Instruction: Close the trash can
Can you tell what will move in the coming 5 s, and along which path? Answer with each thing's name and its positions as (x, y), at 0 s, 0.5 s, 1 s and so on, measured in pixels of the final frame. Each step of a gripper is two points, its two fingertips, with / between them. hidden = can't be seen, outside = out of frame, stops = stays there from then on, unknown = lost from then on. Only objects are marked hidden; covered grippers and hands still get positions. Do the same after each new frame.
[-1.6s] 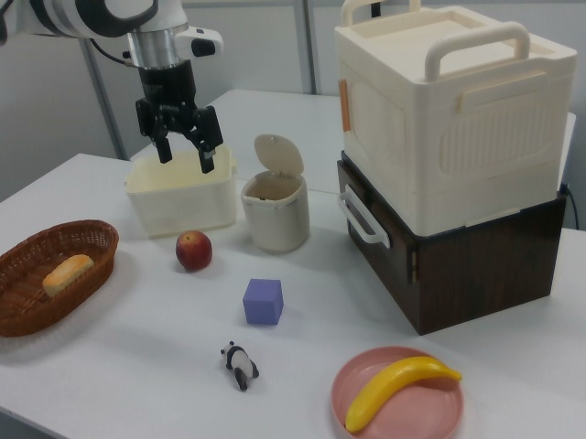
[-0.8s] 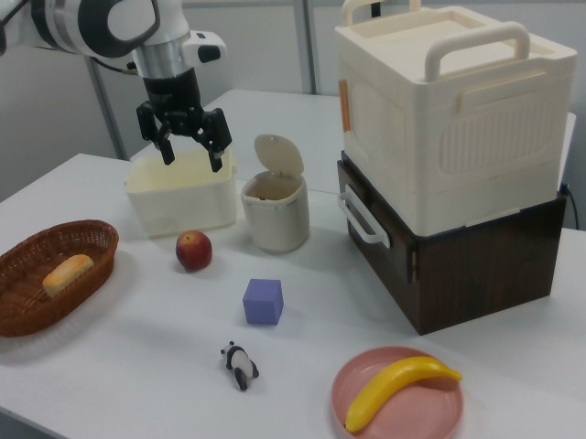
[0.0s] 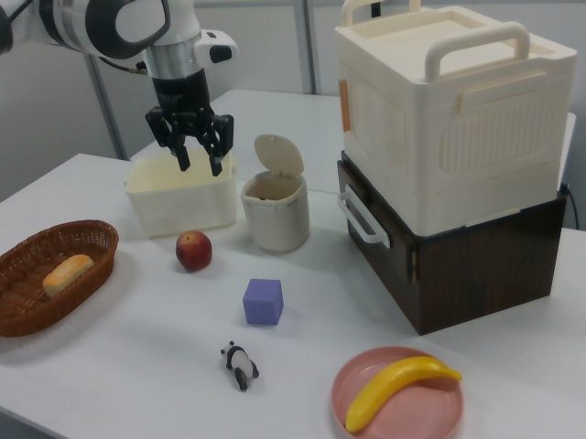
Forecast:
gripper: (220, 173)/(190, 169) (227, 156)/(226, 156) (285, 136)/(285, 136) (303, 116)/(303, 116) (287, 130)/(287, 130) (290, 125)/(289, 125) (290, 130)/(290, 130) (287, 136)/(286, 136) (287, 140)/(287, 140) (278, 142)/(278, 142) (277, 151)/(277, 150)

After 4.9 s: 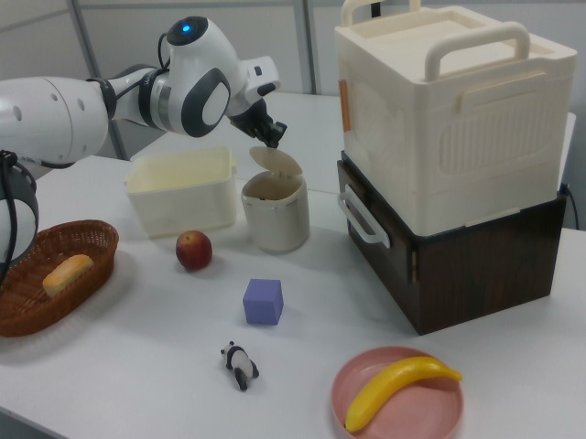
white trash can lid: (277, 162) (276, 167) (275, 171) (275, 176) (274, 180) (273, 184) stops
gripper: (278, 148)/(277, 148) (273, 161)/(273, 161) (268, 164)/(268, 164) (266, 170)/(265, 170) (264, 179)/(264, 179) (265, 192)/(265, 192) (265, 191)/(265, 191) (259, 174)/(252, 173) (219, 184)/(185, 176) (209, 183)/(170, 176) (216, 175)/(178, 167)

